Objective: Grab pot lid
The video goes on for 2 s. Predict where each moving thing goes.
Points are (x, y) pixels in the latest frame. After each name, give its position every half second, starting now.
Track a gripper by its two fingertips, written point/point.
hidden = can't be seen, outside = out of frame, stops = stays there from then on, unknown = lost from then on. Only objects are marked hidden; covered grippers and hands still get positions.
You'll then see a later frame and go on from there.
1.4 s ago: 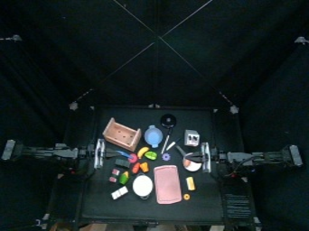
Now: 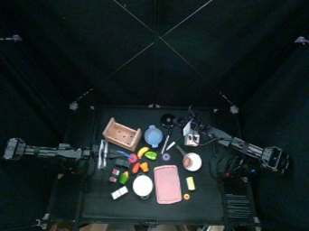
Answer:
robot's right gripper: (175, 120)/(175, 120) (167, 118)/(168, 118) (165, 120)/(166, 120) (164, 121)/(169, 118) (164, 121)/(170, 117)

